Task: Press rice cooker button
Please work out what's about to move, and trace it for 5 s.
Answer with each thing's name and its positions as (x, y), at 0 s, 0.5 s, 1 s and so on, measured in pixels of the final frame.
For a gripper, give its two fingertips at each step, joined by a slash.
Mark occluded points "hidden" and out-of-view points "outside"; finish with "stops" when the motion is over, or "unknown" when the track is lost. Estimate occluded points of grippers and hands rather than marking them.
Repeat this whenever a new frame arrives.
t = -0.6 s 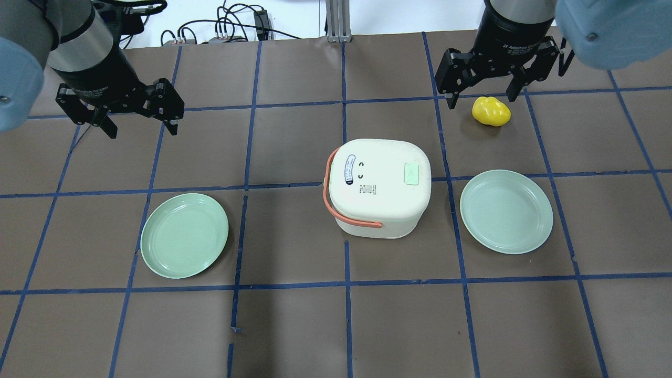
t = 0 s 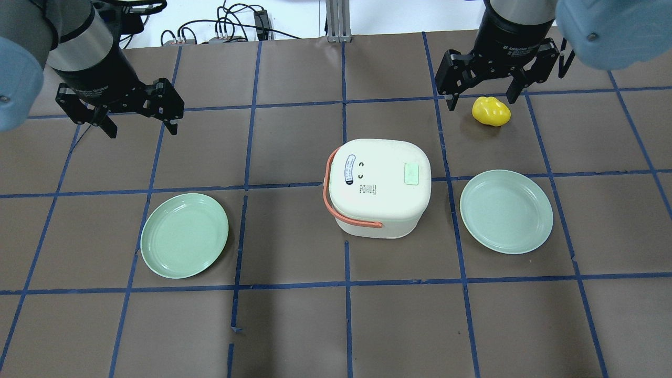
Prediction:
robot's right gripper: (452, 106)/(508, 100) (453, 110)/(508, 104) (452, 110)/(508, 104) (453, 110)/(507, 104) (449, 111)/(481, 109) (445, 134)/(449, 134) (416, 150)/(420, 150) (411, 165)/(415, 165) (411, 168)/(414, 168) (415, 170)/(416, 170) (413, 173)/(414, 173)

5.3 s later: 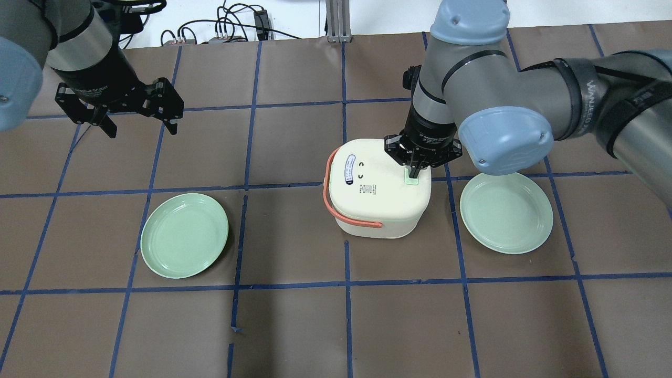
robot's right gripper: (413, 173)/(414, 173) (413, 173)/(414, 173) (412, 174)/(414, 174) (410, 163)/(414, 163) (425, 120)/(443, 121) (454, 99)/(509, 98) (455, 108)/(512, 106) stops

